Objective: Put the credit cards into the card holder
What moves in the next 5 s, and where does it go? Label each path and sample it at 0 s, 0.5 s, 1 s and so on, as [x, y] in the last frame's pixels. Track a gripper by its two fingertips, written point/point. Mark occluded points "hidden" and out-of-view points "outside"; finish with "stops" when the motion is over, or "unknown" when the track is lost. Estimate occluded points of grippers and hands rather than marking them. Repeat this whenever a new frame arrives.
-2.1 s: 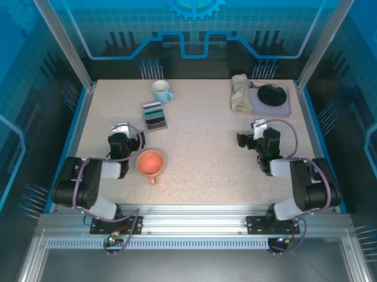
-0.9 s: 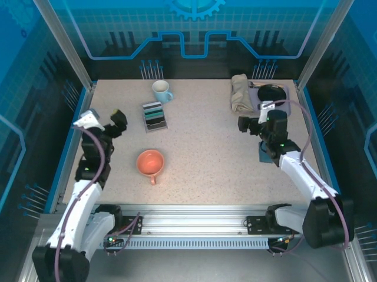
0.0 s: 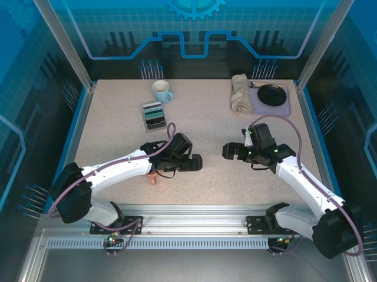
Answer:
orange cup with handle: [150, 164] [148, 164] [129, 165] [103, 170] [90, 172] [90, 172] [90, 172] [90, 172] hidden [90, 172] [90, 172]
blue card holder wallet: hidden hidden hidden hidden hidden [264, 152] [236, 161] [212, 174] [211, 173] [213, 164] [214, 159]
robot's left gripper: [177, 166]/[198, 165] [168, 165]/[188, 161] [148, 157]/[167, 149] [121, 162]/[140, 151] [119, 169]/[136, 156] [140, 163]/[155, 154] [145, 164]/[162, 156] [155, 161]/[172, 153] [182, 151]/[198, 147] [196, 150]/[211, 148] [208, 146]/[222, 144]
robot's right gripper: [226, 151]/[245, 154] [220, 157]/[240, 159] [221, 157]/[241, 158] [228, 157]/[249, 160] [251, 150]/[270, 159] [252, 144]/[267, 152] [212, 165]/[226, 162] [213, 177]/[221, 175] [216, 183]/[222, 184] [218, 167]/[222, 168] [222, 171]/[226, 172]

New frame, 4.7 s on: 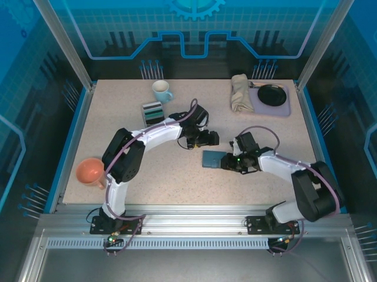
blue card holder wallet: [214, 159] [214, 159] [214, 164] [215, 166] [215, 166] [216, 167] [216, 167] [216, 164] [214, 165] [212, 164] [208, 164]
robot's left gripper: [200, 146]/[216, 145] [208, 150]/[222, 149] [201, 168]/[211, 167] [210, 167]/[217, 166] [206, 169]/[214, 167] [207, 165]/[214, 163] [207, 167]/[213, 166] [209, 164]/[210, 164] [209, 164]/[209, 164] [207, 165]/[207, 165] [202, 165]/[202, 165]
robot's right gripper: [222, 165]/[226, 166] [221, 172]/[225, 173] [223, 168]/[227, 170] [223, 166]/[228, 168] [225, 168]/[230, 170] [223, 163]/[227, 165] [223, 165]/[227, 167] [222, 164]/[226, 166] [214, 161]/[220, 162] [216, 164]/[222, 165] [223, 163]/[230, 164]

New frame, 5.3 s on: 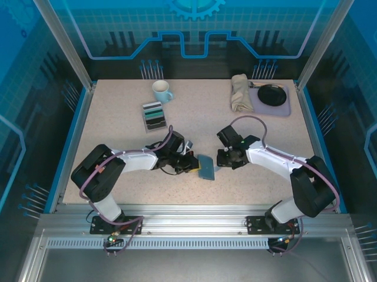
blue card holder wallet: [206, 167] [203, 169] [201, 172] stops
clear rack of cards: [154, 116] [154, 116] [154, 116] [154, 116] [154, 116] [154, 116] [155, 117] [162, 119] [191, 129] [219, 140] [225, 143]
black credit card: [156, 126] [156, 126] [156, 126] hidden hidden [156, 126] [157, 126] [164, 129] [191, 139] [216, 150] [219, 151]
robot's left gripper: [199, 168]/[199, 168] [197, 170]/[197, 170] [192, 173]/[194, 172] [167, 154]/[182, 149] [132, 123]/[147, 110] [134, 105]/[144, 90] [142, 111]/[147, 99] [150, 117]/[155, 107] [180, 121]/[188, 113] [219, 130]/[229, 124] [203, 128]/[219, 120]
robot's right gripper: [221, 162]/[226, 163] [210, 163]/[212, 163] [214, 172]/[217, 172] [203, 153]/[210, 153] [198, 147]/[209, 147] [200, 148]/[212, 149] [202, 150]/[214, 150] [204, 153]/[216, 154] [216, 155]/[228, 157] [229, 157]/[240, 162] [224, 156]/[233, 162]

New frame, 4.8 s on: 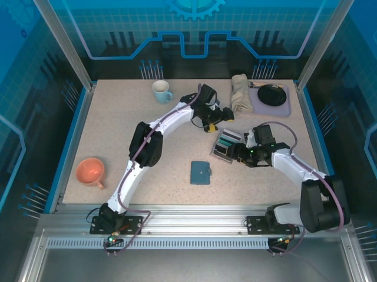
clear rack of cards: [227, 145] [221, 140] [219, 142] [219, 142] [219, 142] [219, 142] [221, 142] stops
black credit card: [222, 155] [214, 147] [210, 143] stops
robot's left gripper: [217, 129]/[231, 121] [185, 136]/[201, 127] [178, 148]/[193, 138] [182, 148]/[197, 139] [175, 156]/[190, 145] stops
robot's right gripper: [227, 155]/[237, 160] [211, 156]/[221, 159] [210, 139]/[222, 138] [211, 139]/[220, 136] [211, 139]/[219, 136] [212, 140]/[220, 135] [214, 138]/[220, 135] stops

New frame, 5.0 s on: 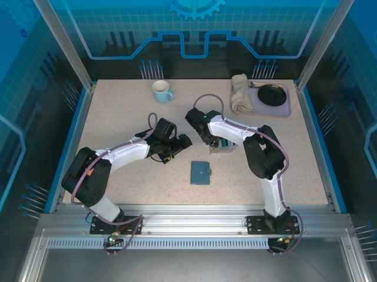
black credit card: [213, 143] [213, 142] [213, 142] [212, 139] [210, 135] [209, 133] [209, 132] [208, 133] [209, 138] [211, 150] [213, 163]
robot's left gripper: [174, 156]/[189, 146] [174, 157]/[189, 146] [174, 157]/[189, 146] [175, 156]/[189, 146] [175, 157]/[189, 146] [188, 147]/[199, 137] [201, 136]/[205, 129] [203, 131]/[203, 131] [204, 131]/[204, 131] [194, 142]/[201, 134] [174, 157]/[187, 148]
robot's right gripper: [215, 138]/[222, 134] [217, 138]/[222, 134] [217, 137]/[222, 134] [219, 136]/[222, 134] [218, 135]/[218, 135] [220, 130]/[220, 130] [214, 128]/[214, 128] [212, 130]/[214, 132] [212, 131]/[213, 132] [216, 137]/[217, 137] [208, 162]/[209, 162]

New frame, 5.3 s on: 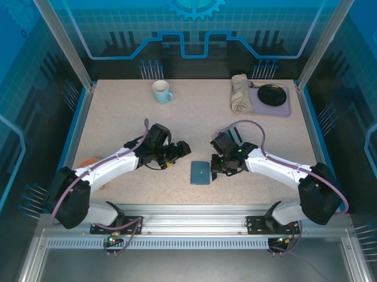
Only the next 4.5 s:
black credit card: [214, 170] [213, 170] [212, 170] [211, 170] [210, 168] stops
robot's left gripper: [175, 162]/[189, 153] [184, 168]/[199, 165] [186, 172]/[200, 168] [188, 175]/[202, 172] [190, 173]/[207, 170] [190, 171]/[206, 169] stops

